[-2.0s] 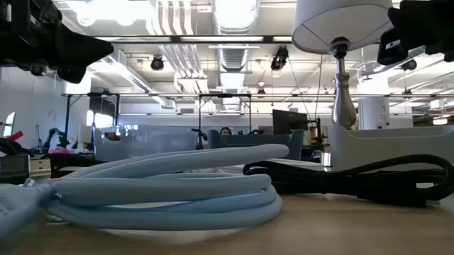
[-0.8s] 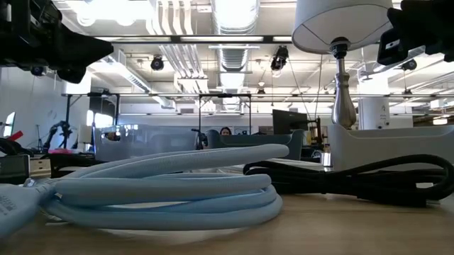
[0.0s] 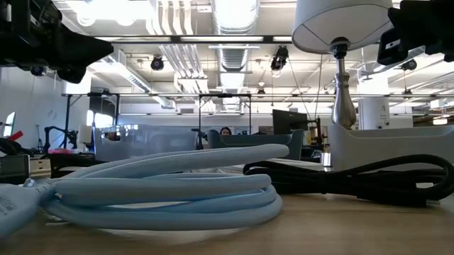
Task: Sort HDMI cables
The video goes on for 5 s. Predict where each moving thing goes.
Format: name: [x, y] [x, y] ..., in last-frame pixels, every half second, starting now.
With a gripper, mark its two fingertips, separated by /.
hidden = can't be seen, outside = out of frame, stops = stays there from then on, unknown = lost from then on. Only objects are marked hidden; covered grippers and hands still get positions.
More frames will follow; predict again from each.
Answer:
robot's left gripper: [111, 55]/[110, 53] [111, 55]/[110, 53] [111, 55]/[110, 52] [111, 55]/[110, 53] [111, 55]/[110, 53] [111, 55]/[110, 52] [112, 45]/[111, 42] [118, 32]/[115, 24] [137, 60]/[137, 52] [119, 129]/[120, 126] [100, 173]/[102, 175]
robot's right gripper: [400, 6]/[391, 12] [401, 6]/[390, 12] [401, 6]/[390, 12] [400, 6]/[391, 12] [401, 6]/[390, 12] outside [364, 12]/[363, 17] outside/[344, 7] [305, 30]/[306, 36] [291, 49]/[294, 54] [292, 49]/[294, 54]

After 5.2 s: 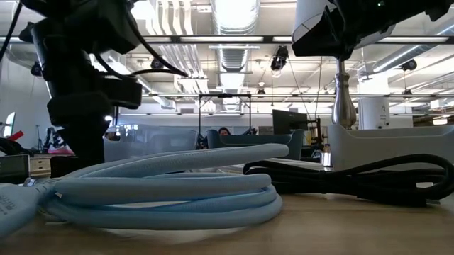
black cable with red tie: [96, 165] [155, 121] [170, 81] [146, 125] [137, 148] [135, 151] stops
bundled black cable: [350, 180] [350, 180] [350, 180] [350, 180] [350, 180] [350, 180] [350, 180] [350, 180] [347, 181] [339, 182] [336, 153]
coiled light blue cable: [150, 191] [150, 191] [150, 191] [150, 191] [150, 191] [150, 191] [150, 191] [150, 191] [148, 191] [143, 192] [131, 197]
clear plastic bin: [145, 146] [145, 146] [145, 146] [144, 146] [138, 145] [136, 145] [136, 145] [136, 145] [138, 145] [143, 145] [143, 145]
robot's left gripper: [97, 180]/[98, 182] [153, 119]/[154, 118] [163, 80]/[164, 80] [141, 131]/[143, 131] [124, 152]/[126, 153] [123, 151]/[128, 152] [130, 146]/[136, 147] [154, 127]/[161, 125] [153, 128]/[160, 126] [185, 101]/[187, 96] [205, 72]/[206, 66]
robot's right gripper: [292, 49]/[294, 54] [292, 49]/[294, 54] [292, 50]/[294, 54] [292, 50]/[294, 54] [292, 50]/[294, 55] [292, 48]/[293, 53] [299, 49]/[293, 64] [352, 115]/[335, 132] [371, 156]/[347, 175] [357, 187]/[340, 196] [361, 177]/[360, 178]

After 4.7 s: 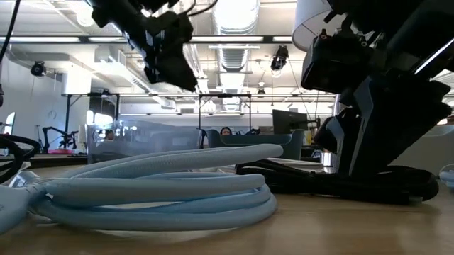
bundled black cable: [338, 183] [335, 133] [279, 89] [267, 92] [255, 95] [248, 98] [239, 96] [202, 86] [167, 96] [146, 131] [145, 145]
coiled light blue cable: [143, 192] [122, 200] stops
robot's left gripper: [194, 88]/[196, 83] [212, 54]/[211, 45] [226, 53]/[225, 43] [241, 87]/[242, 83] [241, 108]/[242, 104] [241, 107]/[241, 106] [236, 110]/[236, 109] [211, 90]/[211, 89] [143, 91]/[145, 92] [138, 136]/[140, 137] [139, 138]/[143, 139]
robot's right gripper: [358, 198]/[347, 202] [355, 132]/[354, 132] [290, 91]/[290, 91] [284, 115]/[284, 115] [268, 97]/[268, 97] [265, 95]/[265, 95] [265, 92]/[264, 93] [263, 66]/[263, 65] [274, 72]/[274, 70] [279, 82]/[280, 80] [278, 81]/[279, 80]

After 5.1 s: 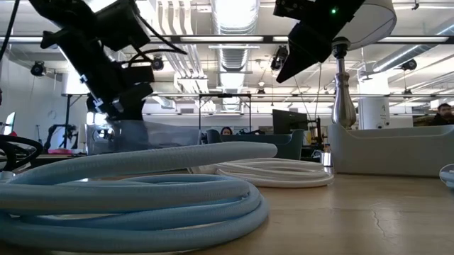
loosely coiled black cable: [7, 158] [7, 158] [7, 158] [7, 158] [14, 146] [33, 117] [51, 87] [79, 74] [119, 87] [135, 102] [136, 119]
coiled light blue cable: [122, 200] [122, 200] [122, 200] [122, 200] [125, 200] [133, 199] [141, 199] [146, 198] stops
robot's left gripper: [142, 136]/[146, 136] [163, 103]/[168, 100] [138, 79]/[142, 64] [62, 75]/[64, 55] outside outside [72, 55]/[72, 54] [122, 16]/[122, 15] [152, 26]/[152, 26] [165, 85]/[165, 85] [152, 116]/[153, 117]

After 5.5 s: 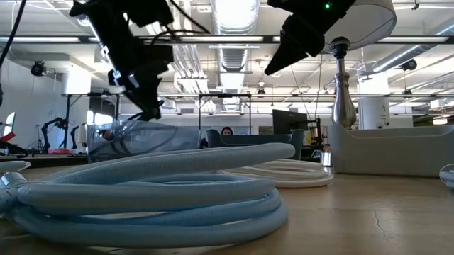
coiled white cable: [265, 172] [265, 172] [265, 172] [273, 172] [278, 152] [258, 93] [246, 119] [254, 137] [258, 145] stops
robot's left gripper: [155, 114]/[159, 114] [162, 100]/[167, 101] [167, 98]/[172, 98] [167, 98]/[172, 98] [166, 99]/[171, 99] [159, 102]/[163, 103] [166, 90]/[170, 89] [164, 90]/[169, 89] [164, 90]/[169, 89] [164, 90]/[169, 89] [171, 86]/[176, 85]
robot's right gripper: [266, 73]/[267, 72] [267, 78]/[268, 80] [267, 143]/[267, 142] [273, 179]/[273, 175] [274, 145]/[274, 144] [263, 73]/[264, 73] [257, 112]/[258, 111] [257, 124]/[259, 121] [264, 108]/[269, 102] [312, 72]/[311, 76] outside

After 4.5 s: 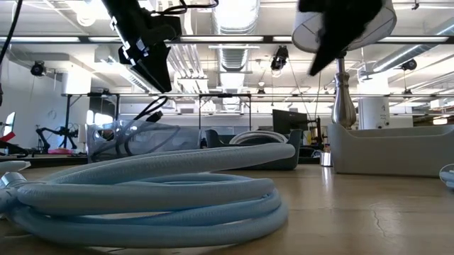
loosely coiled white cable: hidden hidden hidden hidden hidden hidden [367, 72] [289, 102] [258, 104] [261, 119] [265, 135]
light gray bin: [397, 151] [397, 151] [397, 151] [397, 151] [397, 151] [397, 151] [397, 151] [393, 150] [388, 149] stops
robot's left gripper: [164, 90]/[169, 89] [171, 86]/[176, 85] [180, 79]/[187, 78] [182, 77]/[188, 76] [187, 73]/[192, 73] stops
robot's right gripper: [312, 72]/[311, 76] outside outside outside outside outside [377, 33]/[377, 33] [293, 74]/[293, 74] [269, 90]/[269, 90] [269, 121]/[270, 120] [258, 103]/[261, 101]

